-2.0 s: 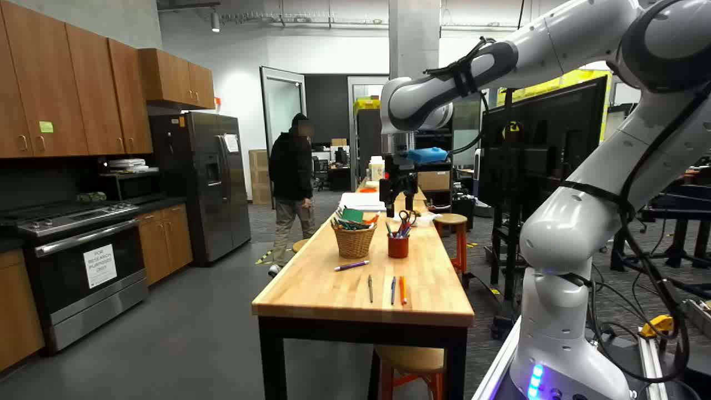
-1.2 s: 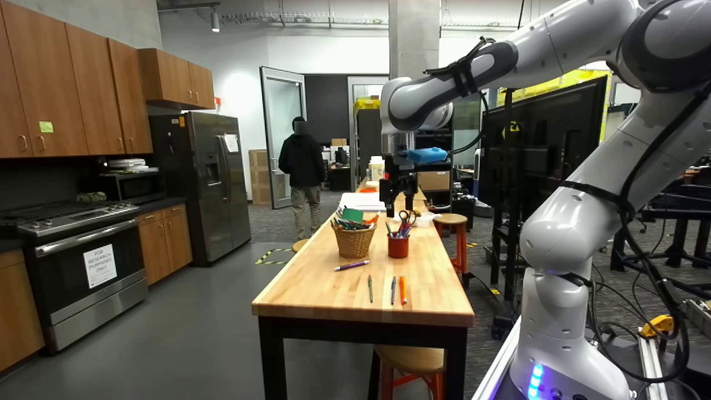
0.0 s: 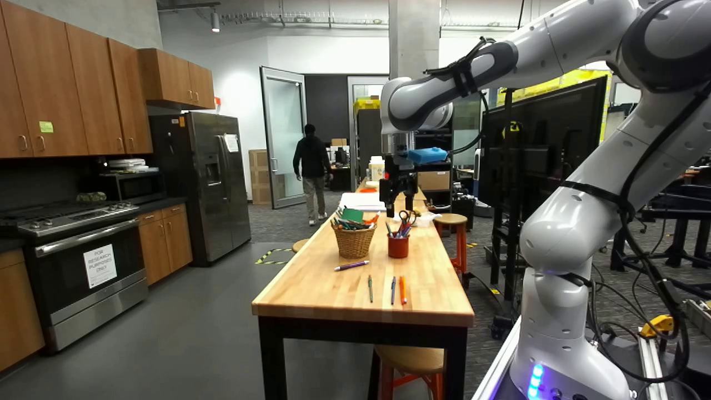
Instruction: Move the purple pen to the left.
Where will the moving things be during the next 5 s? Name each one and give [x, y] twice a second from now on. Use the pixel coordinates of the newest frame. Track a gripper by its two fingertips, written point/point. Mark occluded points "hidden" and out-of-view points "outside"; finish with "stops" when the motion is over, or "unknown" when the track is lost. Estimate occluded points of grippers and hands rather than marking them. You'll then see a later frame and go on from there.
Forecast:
gripper: [408, 212]/[391, 219] [408, 213]/[391, 220] [405, 214]/[389, 223] [399, 216]/[385, 225] [386, 216]/[375, 225] [371, 217]/[364, 227] [358, 220]/[356, 231] [347, 226]/[348, 238] [342, 234]/[347, 246] [341, 236]/[349, 248] [340, 240]/[350, 252]

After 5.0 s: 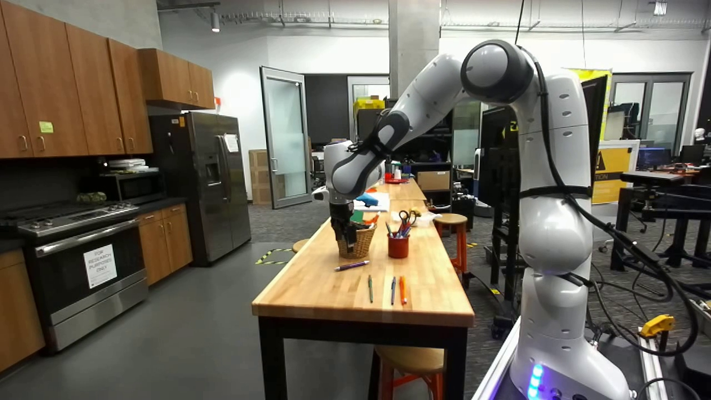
gripper: [340, 240]/[350, 252] [343, 243]/[354, 254] [343, 247]/[354, 259] [343, 252]/[355, 264] [344, 256]/[356, 267] [343, 258]/[355, 269] [339, 261]/[351, 271] [338, 262]/[350, 273] [339, 264]/[349, 273] [341, 268]/[347, 273] [343, 269]/[345, 271]

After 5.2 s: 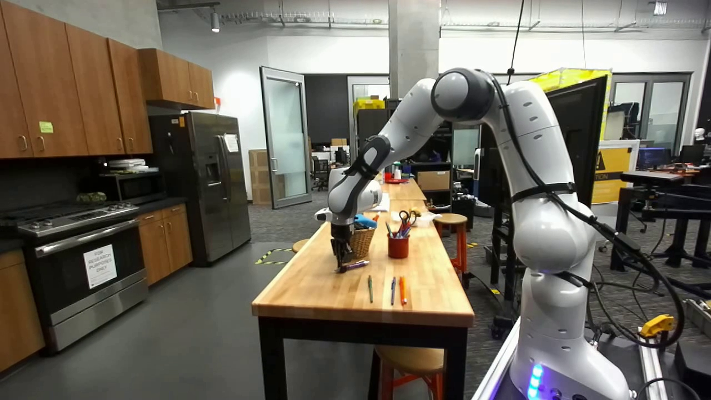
purple pen: [352, 267] [344, 265] [337, 269] [336, 272] [347, 274] [358, 277] [370, 280] [383, 283] [388, 279] [387, 273] [381, 273]
gripper: [342, 269]/[344, 271] [333, 268]/[335, 270] [324, 274]/[327, 276] [322, 279]/[325, 280] [329, 285]/[332, 286] [348, 286]/[352, 287] [365, 291]/[370, 292] [382, 295]/[387, 295] [388, 289]/[393, 289] [387, 283]/[392, 284] [380, 280]/[385, 280]

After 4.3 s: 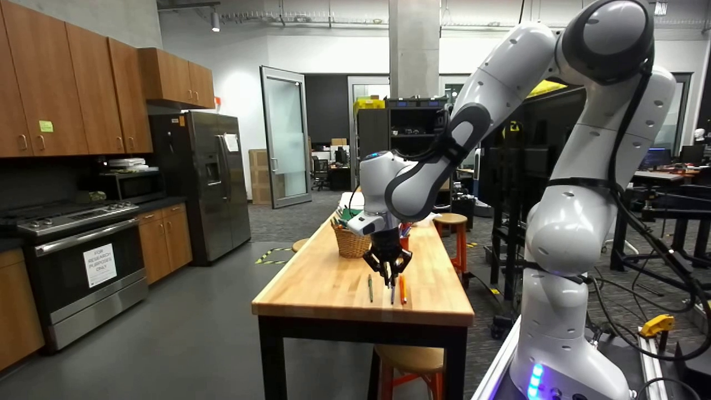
purple pen: [389, 273] [383, 273] [377, 272] [375, 275] [376, 280] [376, 285] [377, 287] [378, 288] stops
gripper: [388, 285]/[393, 285] [382, 281]/[387, 281] [375, 281]/[381, 281] [372, 285]/[377, 286] [371, 290]/[377, 291] [373, 294]/[378, 295] [374, 296]/[379, 297] [375, 297]/[380, 298] [377, 297]/[382, 298] [379, 297]/[386, 298] [371, 288]/[393, 292]

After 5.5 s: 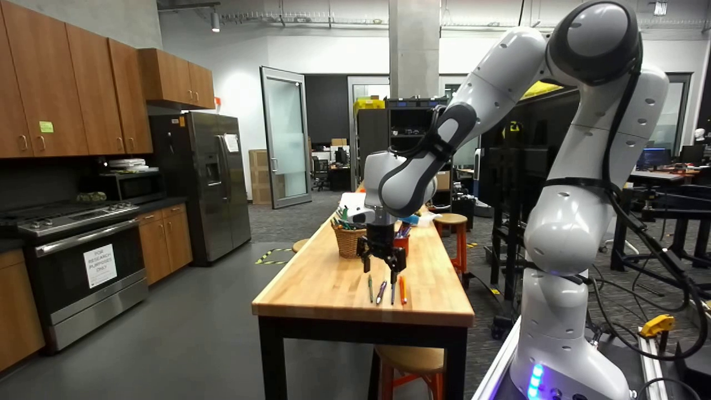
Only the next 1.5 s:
gripper: [368, 273]/[392, 283] [375, 263]/[390, 276] [385, 255]/[387, 269] [395, 253]/[384, 265]

